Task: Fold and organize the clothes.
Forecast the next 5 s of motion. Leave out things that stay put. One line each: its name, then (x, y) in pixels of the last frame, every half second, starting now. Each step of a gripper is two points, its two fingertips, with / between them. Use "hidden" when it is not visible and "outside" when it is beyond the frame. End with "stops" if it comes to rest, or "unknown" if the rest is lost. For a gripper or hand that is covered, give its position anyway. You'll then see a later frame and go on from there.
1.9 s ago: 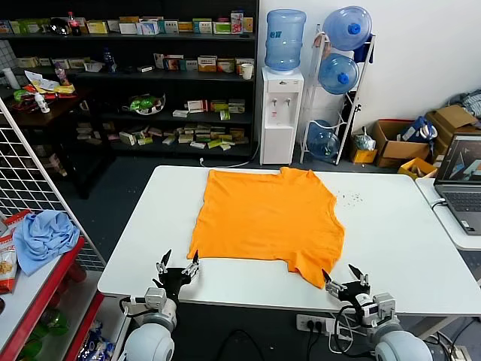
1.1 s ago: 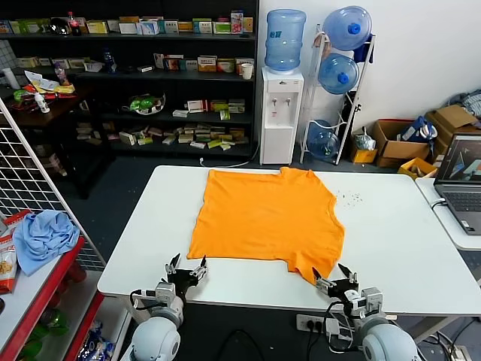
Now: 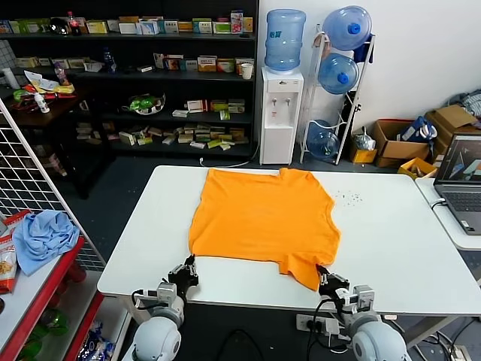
orange T-shirt: (267, 220) (265, 226) (267, 241) (266, 231) (267, 225) (267, 225) (267, 225) (267, 225) (267, 225) (266, 228) (270, 238)
robot's left gripper: (191, 254)/(193, 254) (187, 254)/(189, 254) (183, 270)/(185, 271) (186, 256)/(188, 257) (189, 242)/(190, 242) (186, 242)/(194, 244) (176, 246)/(200, 253) (175, 247)/(199, 252) (182, 250)/(190, 251) (183, 256)/(185, 257) (185, 267)/(187, 267)
robot's right gripper: (320, 267)/(318, 267) (330, 277)/(327, 277) (339, 285)/(336, 286) (338, 259)/(336, 259) (327, 234)/(325, 234) (336, 234)/(323, 237) (351, 248)/(325, 254) (346, 257)/(329, 261) (341, 261)/(339, 262) (348, 262)/(346, 263) (355, 277)/(353, 277)

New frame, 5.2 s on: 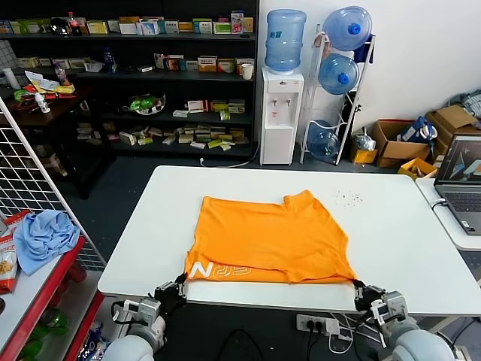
orange T-shirt: (271, 241) (271, 246) (271, 246) (271, 246) (271, 246) (271, 246) (269, 245) (266, 246) (265, 251) (266, 261) (267, 263)
robot's left gripper: (185, 274)/(187, 274) (181, 275)/(193, 279) (177, 245)/(203, 253) (187, 214)/(211, 219) (196, 197)/(219, 200) (197, 203)/(218, 204) (204, 207)/(211, 207) (203, 207)/(204, 208) (195, 214)/(197, 215) (198, 240)/(199, 241) (192, 249)/(202, 252)
robot's right gripper: (356, 285)/(354, 285) (363, 280)/(348, 284) (365, 241)/(337, 246) (350, 212)/(326, 215) (343, 206)/(321, 208) (329, 207)/(310, 209) (318, 208)/(311, 209) (318, 205)/(317, 205) (335, 220)/(333, 221) (342, 253)/(340, 253) (347, 263)/(335, 266)

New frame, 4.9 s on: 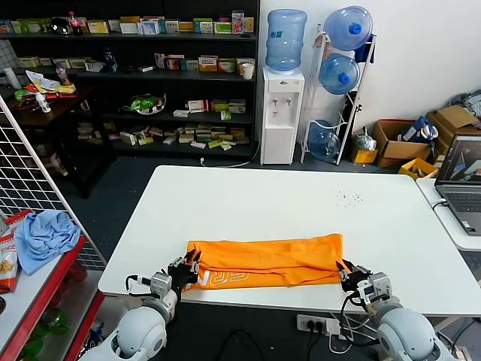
orange T-shirt: (267, 263) (267, 263) (267, 263) (265, 263) (243, 259) (217, 254) (221, 252) (226, 253) (232, 254) (236, 255) (236, 255)
robot's left gripper: (196, 251)/(202, 253) (178, 252)/(201, 255) (180, 261)/(202, 260) (193, 263)/(198, 263) (178, 255)/(180, 255) (131, 238)/(133, 238) (167, 233)/(169, 233) (223, 238)/(225, 239) (255, 242)/(262, 242) (252, 238)/(275, 237) (205, 245)/(230, 248)
robot's right gripper: (345, 262)/(337, 264) (354, 265)/(329, 272) (354, 267)/(327, 274) (353, 265)/(325, 273) (349, 263)/(321, 271) (345, 262)/(317, 270) (349, 263)/(320, 271) (359, 256)/(330, 262) (358, 253)/(329, 259) (354, 251)/(325, 258) (350, 252)/(322, 260)

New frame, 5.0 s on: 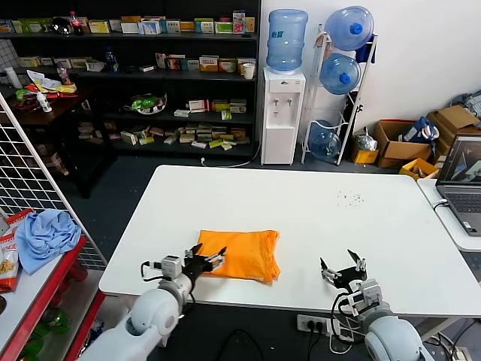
orange T-shirt: (236, 255) (236, 255) (236, 255) (238, 255) (234, 255) (204, 250) (147, 239) (104, 229) (111, 229) (119, 229) (144, 235)
robot's left gripper: (205, 245)/(230, 248) (183, 246)/(206, 248) (188, 249)/(207, 249) (201, 255)/(208, 255) (203, 255)/(204, 255) (174, 247)/(176, 247) (115, 230)/(117, 231) (62, 211)/(64, 212) (68, 205)/(70, 206) (116, 212)/(118, 213) (166, 227)/(168, 228)
robot's right gripper: (350, 252)/(322, 260) (353, 257)/(326, 266) (355, 256)/(327, 265) (355, 256)/(327, 265) (353, 254)/(325, 263) (343, 250)/(315, 259) (329, 245)/(303, 254) (322, 243)/(296, 253) (321, 246)/(295, 256) (326, 249)/(300, 258) (337, 249)/(310, 259)

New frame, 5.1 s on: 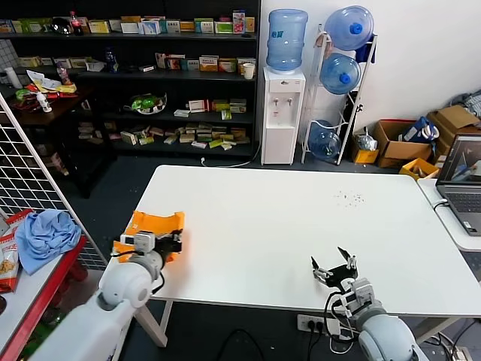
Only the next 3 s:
orange T-shirt: (150, 237) (207, 239) (231, 240) (236, 241) stops
robot's left gripper: (177, 229)/(179, 229) (235, 233)/(237, 233) (266, 234)/(270, 233) (273, 228)/(292, 226) (213, 228)/(240, 232) (170, 229)/(199, 237) (160, 229)/(189, 239)
robot's right gripper: (340, 250)/(313, 259) (356, 252)/(328, 261) (370, 252)/(341, 260) (365, 247)/(337, 255) (363, 235)/(334, 242) (372, 233)/(342, 238) (385, 238)/(353, 241)

